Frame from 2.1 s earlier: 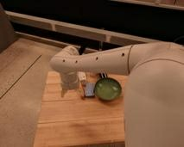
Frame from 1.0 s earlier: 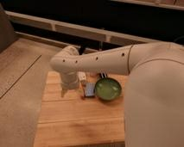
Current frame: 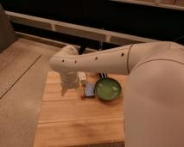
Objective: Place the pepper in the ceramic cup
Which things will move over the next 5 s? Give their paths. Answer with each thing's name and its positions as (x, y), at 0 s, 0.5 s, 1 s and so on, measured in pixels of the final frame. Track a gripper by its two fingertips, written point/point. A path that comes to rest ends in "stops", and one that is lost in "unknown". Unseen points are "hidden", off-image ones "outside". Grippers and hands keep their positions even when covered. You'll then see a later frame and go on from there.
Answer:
robot's right gripper: (64, 96)/(82, 94) (62, 86)/(78, 79) (61, 83)/(77, 75) (68, 83)/(84, 79) (74, 84)/(89, 80) (76, 88)/(90, 85) (76, 87)/(90, 84) (72, 91)/(86, 87) (74, 94)/(86, 88) (72, 92)/(83, 85) (71, 91)/(83, 86)

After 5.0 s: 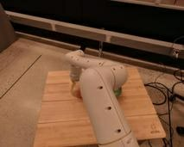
red pepper: (81, 93) (81, 94) (81, 94) (80, 87) (78, 74) (86, 63) (87, 63) (89, 63) (91, 58) (90, 57) (91, 60)
robot's right gripper: (71, 91)/(83, 86) (72, 92)/(82, 88) (77, 91)/(80, 90) (77, 86)/(78, 86) (73, 75)/(74, 75) (81, 61)/(82, 60) (82, 60)/(83, 59) (84, 61)/(85, 61) (84, 55)/(85, 55) (83, 53)/(84, 52) (82, 55)/(87, 52)

